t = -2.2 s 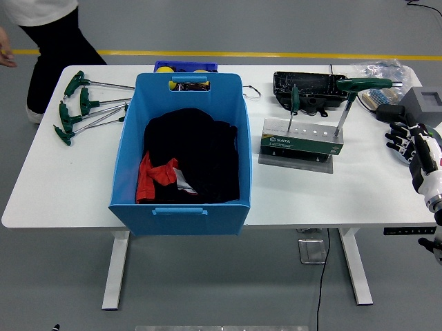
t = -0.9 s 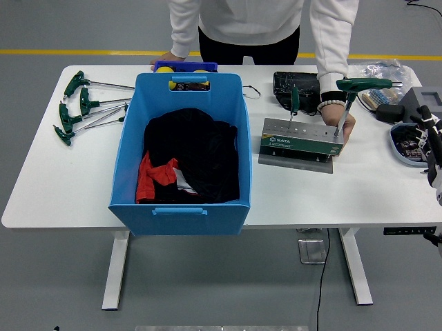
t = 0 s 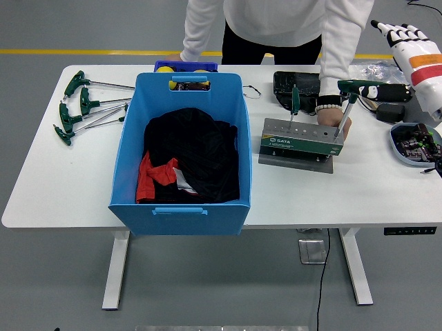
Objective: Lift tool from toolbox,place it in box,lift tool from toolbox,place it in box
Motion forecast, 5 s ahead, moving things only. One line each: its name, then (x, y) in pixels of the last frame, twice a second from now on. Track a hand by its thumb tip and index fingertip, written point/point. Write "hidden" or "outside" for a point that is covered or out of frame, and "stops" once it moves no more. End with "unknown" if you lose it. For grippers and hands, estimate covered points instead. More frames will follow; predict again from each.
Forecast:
large green T-handle hex key: (358, 101) (358, 101) (358, 101) (358, 101) (358, 101) (358, 101) (357, 102) (356, 102) (356, 101) (357, 98) (357, 92)
right robot hand: (343, 88)/(372, 23) (335, 97)/(350, 52) (333, 102)/(355, 71) (331, 103)/(360, 76) (330, 101)/(362, 76) (334, 98)/(367, 74) (334, 98)/(367, 76) (335, 99)/(368, 77) (337, 99)/(370, 78) (340, 95)/(371, 74) (343, 88)/(371, 68)
left robot hand: outside (57, 319)/(61, 330) (58, 316)/(61, 330) (58, 312)/(61, 330) (59, 308)/(61, 330) (59, 300)/(57, 325) (60, 298)/(58, 322) (60, 297)/(58, 321) (60, 299)/(57, 323) (57, 305)/(55, 327) (53, 314)/(52, 330)
human hand on the right: (323, 129)/(341, 143) (322, 129)/(341, 143) (322, 129)/(340, 143) (322, 129)/(340, 143) (322, 129)/(340, 143) (322, 129)/(340, 143) (322, 129)/(340, 143) (322, 129)/(340, 143) (322, 129)/(340, 143) (311, 113)/(326, 126) (286, 77)/(291, 83)

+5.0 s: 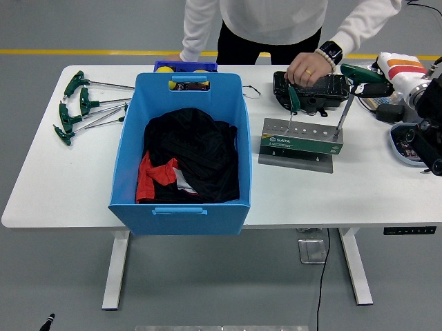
large green T-handle hex key: (357, 92) (360, 66) (347, 31) (273, 62) (185, 110) (200, 134) (173, 146) (164, 178) stops
right robot hand: (343, 88)/(371, 68) (347, 57)/(378, 36) (335, 18)/(366, 6) (258, 51)/(284, 31) (165, 103)/(186, 69) (182, 130)/(199, 99) (180, 110)/(184, 76) (192, 116)/(197, 83) (226, 123)/(229, 91) (249, 128)/(253, 102) (265, 139)/(276, 120)
left robot hand: (53, 314)/(52, 330) (48, 324)/(48, 330) (46, 326)/(46, 330) (46, 324)/(46, 330) (46, 322)/(46, 330) (47, 319)/(47, 330) (47, 319)/(47, 330) (47, 320)/(47, 330) (47, 320)/(47, 330) (49, 316)/(49, 330) (52, 313)/(50, 330)
human hand on the right: (286, 77)/(291, 83) (284, 114)/(294, 121) (284, 117)/(293, 123) (277, 120)/(287, 125) (269, 123)/(280, 128) (269, 123)/(280, 128) (269, 123)/(280, 128) (269, 123)/(280, 128) (270, 124)/(281, 129) stops

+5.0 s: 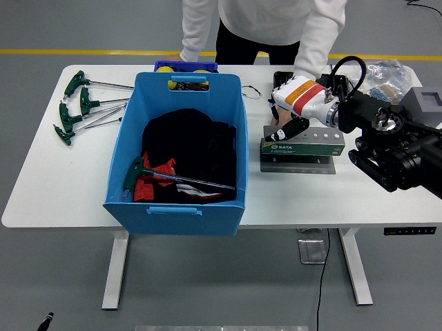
small green T-handle hex key: (294, 114) (294, 115) (298, 116) (306, 118) (311, 119) (315, 119) (316, 117) (311, 108) (306, 93) (290, 83) (246, 80)
green and metal SATA tool rack: (301, 149) (301, 150) (304, 151) (311, 154) (315, 154) (318, 155) (321, 156) (320, 156) (320, 155) (312, 151) (298, 146)
right robot hand: (265, 139)/(276, 120) (276, 148)/(287, 125) (287, 146)/(296, 123) (297, 149)/(306, 126) (302, 152)/(313, 130) (303, 151)/(317, 130) (303, 148)/(320, 127) (297, 137)/(313, 115) (288, 120)/(302, 97) (270, 109)/(287, 85) (224, 107)/(244, 82)
left robot hand: (52, 313)/(50, 330) (54, 307)/(52, 330) (56, 300)/(53, 324) (56, 297)/(54, 320) (56, 296)/(54, 320) (56, 297)/(53, 321) (54, 300)/(52, 323) (52, 306)/(49, 328) (47, 315)/(46, 330) (44, 319)/(43, 330) (43, 321)/(43, 330)
human hand on the right: (272, 126)/(283, 131) (272, 126)/(283, 131) (275, 128)/(285, 133) (281, 131)/(291, 136) (286, 130)/(296, 136) (290, 130)/(300, 136) (293, 132)/(303, 138) (294, 128)/(307, 137) (294, 124)/(312, 135) (286, 125)/(300, 131) (279, 111)/(287, 118)

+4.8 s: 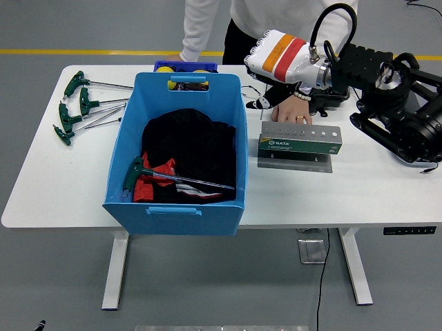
small green T-handle hex key: (268, 81) (212, 78) (191, 133) (206, 183) (220, 190) (225, 193) stops
right robot hand: (247, 105)/(266, 81) (191, 110)/(211, 83) (180, 161)/(185, 138) (185, 158)/(161, 121) (235, 114)/(228, 69) (304, 87)/(311, 50) (399, 72)/(381, 72) (394, 107)/(377, 115) (394, 98)/(383, 99) (394, 94)/(382, 97) (407, 88)/(382, 83)
left robot hand: (43, 321)/(43, 330) (43, 321)/(42, 330) (43, 317)/(43, 330) (45, 316)/(44, 330) (46, 317)/(46, 330) (49, 319)/(49, 330) (52, 320)/(51, 330) (55, 321)/(55, 330) (58, 317)/(57, 330) stops
human hand on the left: (176, 64)/(160, 63) (178, 65)/(163, 63) (162, 18)/(156, 28) outside outside outside outside outside outside outside outside
human hand on the right: (274, 120)/(282, 127) (287, 97)/(295, 105) (258, 39)/(264, 35) (174, 33)/(182, 36) outside outside outside outside outside outside outside

